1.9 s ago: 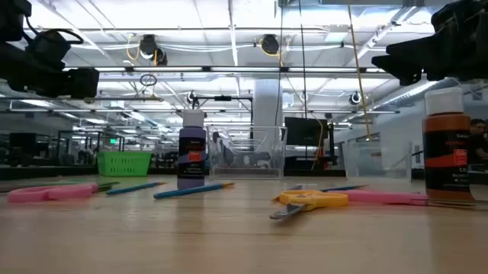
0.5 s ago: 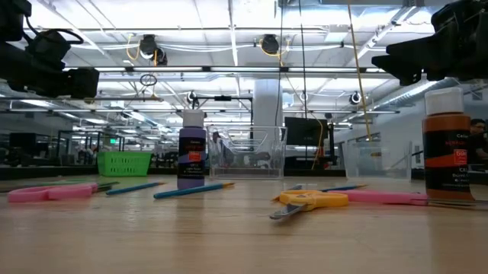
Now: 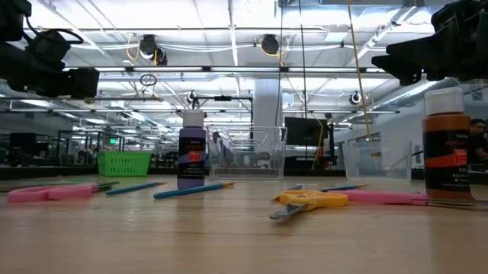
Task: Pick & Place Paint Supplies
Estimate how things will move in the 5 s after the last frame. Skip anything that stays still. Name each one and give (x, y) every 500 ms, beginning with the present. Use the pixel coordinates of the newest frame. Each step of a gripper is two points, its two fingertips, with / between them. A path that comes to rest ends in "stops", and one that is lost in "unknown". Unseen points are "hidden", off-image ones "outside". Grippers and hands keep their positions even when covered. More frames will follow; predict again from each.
robot's left gripper: (81, 91)/(97, 93) (81, 91)/(97, 93) (81, 91)/(97, 93) (81, 91)/(97, 93) (81, 91)/(97, 93) (81, 91)/(97, 93) (81, 91)/(97, 93) (81, 91)/(97, 93) (81, 91)/(97, 93) (81, 89)/(95, 95) (112, 81)/(121, 87)

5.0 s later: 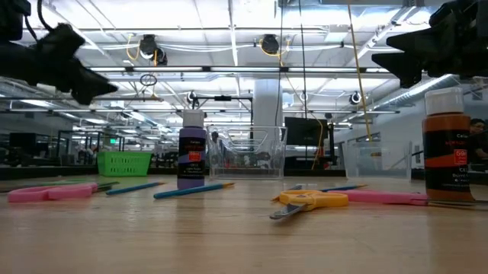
green scissors: (52, 183) (52, 183) (52, 183) (47, 183) (40, 182) (35, 181) (39, 181) (34, 181) stops
robot's left gripper: (112, 81)/(121, 87) (123, 30)/(111, 12) (132, 59)/(123, 32) (130, 87)/(121, 59) (79, 178)/(73, 166) (78, 186)/(75, 178) (65, 176)/(88, 169) (55, 180)/(81, 174) (59, 173)/(85, 167) (44, 169)/(73, 168) (47, 183)/(76, 183)

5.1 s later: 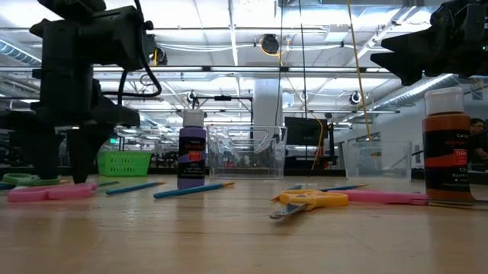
green scissors: (35, 181) (56, 182) (60, 182) (79, 161) (123, 110) (140, 109) (137, 133) (132, 150) (128, 167) stops
robot's left gripper: (45, 185)/(75, 185) (93, 183)/(116, 179) (86, 198)/(106, 199) (97, 197)/(98, 197) (152, 111)/(152, 111) (147, 103)/(147, 103) (142, 141)/(142, 141) (135, 147)/(145, 146) (124, 117)/(138, 113) (60, 146)/(76, 142) (19, 167)/(33, 168)

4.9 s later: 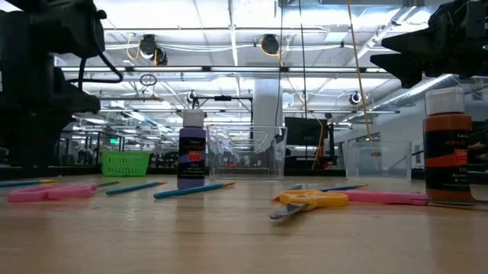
teal paintbrush: (18, 183) (18, 183) (14, 184) (10, 185) (9, 185) (12, 185) (13, 185) (13, 185) (20, 181) (102, 112) (214, 42)
blue paintbrush: (20, 189) (20, 189) (26, 188) (33, 187) (36, 187) (52, 188) (79, 188) stops
robot's left gripper: (22, 167)/(37, 167) (7, 176)/(23, 179) (11, 184)/(30, 187) (20, 185)/(37, 187) (22, 181)/(46, 184) (27, 179)/(51, 181) (38, 178)/(57, 178) (31, 188)/(42, 189) (51, 184)/(52, 184) (147, 95)/(147, 95) (231, 10)/(231, 10)

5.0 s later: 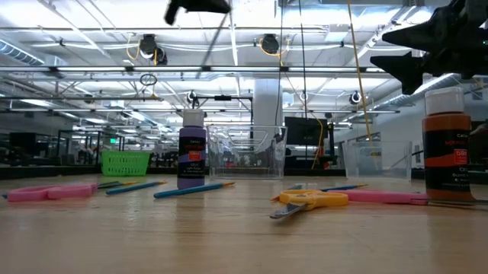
teal paintbrush: (214, 42) (282, 61) (286, 78) (284, 81) (282, 82) (284, 82) (318, 89) (366, 126) (371, 149) hidden hidden
robot's left gripper: (231, 10)/(231, 10) (289, 17)/(289, 16) (294, 33)/(294, 33) (295, 36)/(295, 36) (295, 37)/(295, 37) (291, 13)/(292, 5) (236, 58)/(245, 44) (219, 92)/(232, 81) (219, 92)/(232, 81) (219, 93)/(231, 82) (171, 117)/(185, 104)
robot's right gripper: (384, 62)/(374, 80) (368, 48)/(360, 68) (327, 43)/(324, 60) (285, 53)/(286, 67) (283, 55)/(282, 58) (285, 51)/(285, 51) (313, 68)/(313, 68) (366, 114)/(366, 114) (373, 125)/(377, 125) (361, 116)/(372, 119) (352, 63)/(346, 77)

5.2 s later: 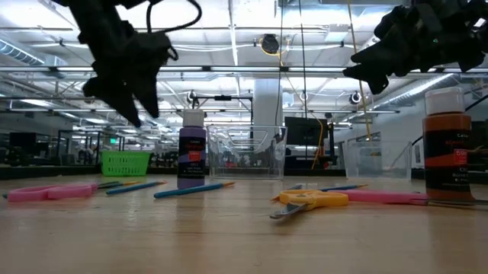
blue paintbrush: (79, 188) (78, 188) (77, 189) (84, 176) (96, 154) (183, 68) (243, 62) (251, 65) (255, 66) stops
robot's left gripper: (142, 127)/(159, 118) (113, 178)/(133, 180) (111, 187)/(128, 190) (125, 186)/(126, 186) (149, 136)/(149, 136) (205, 37)/(205, 37) (253, 24)/(253, 24) (263, 24)/(263, 24) (265, 20)/(265, 20) stops
robot's right gripper: (353, 61)/(346, 73) (352, 53)/(345, 65) (353, 50)/(345, 63) (353, 49)/(345, 62) (353, 50)/(345, 62) (348, 58)/(341, 70) (315, 59)/(307, 70) (285, 57)/(282, 71) (250, 61)/(251, 75) (249, 58)/(250, 68) (250, 63)/(250, 63)

